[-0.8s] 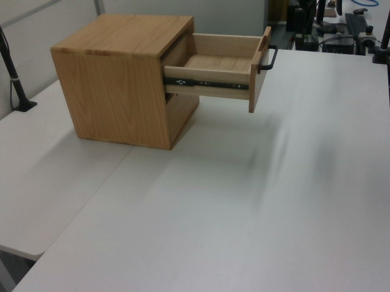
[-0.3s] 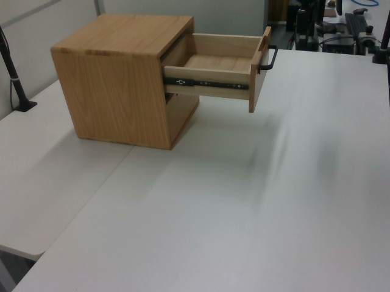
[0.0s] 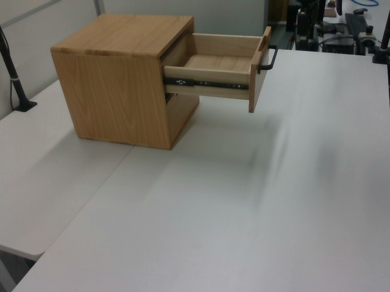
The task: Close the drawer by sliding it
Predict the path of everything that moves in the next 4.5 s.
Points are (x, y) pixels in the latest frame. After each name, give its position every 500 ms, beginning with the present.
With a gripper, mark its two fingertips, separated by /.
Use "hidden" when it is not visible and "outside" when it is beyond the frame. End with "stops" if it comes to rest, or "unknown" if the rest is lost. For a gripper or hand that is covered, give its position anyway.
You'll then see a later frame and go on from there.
wooden drawer with black handle: (219, 66) (219, 66) (217, 66) (203, 65) (177, 63) (153, 61) (139, 60) stops
gripper: (310, 38)/(304, 47) (305, 50)/(304, 52) (287, 63)/(286, 65) (264, 68)/(264, 68) (234, 62)/(234, 62) (207, 62)/(206, 62) (190, 57)/(190, 57) (191, 52)/(190, 52) (260, 45)/(252, 51) (298, 37)/(292, 48)

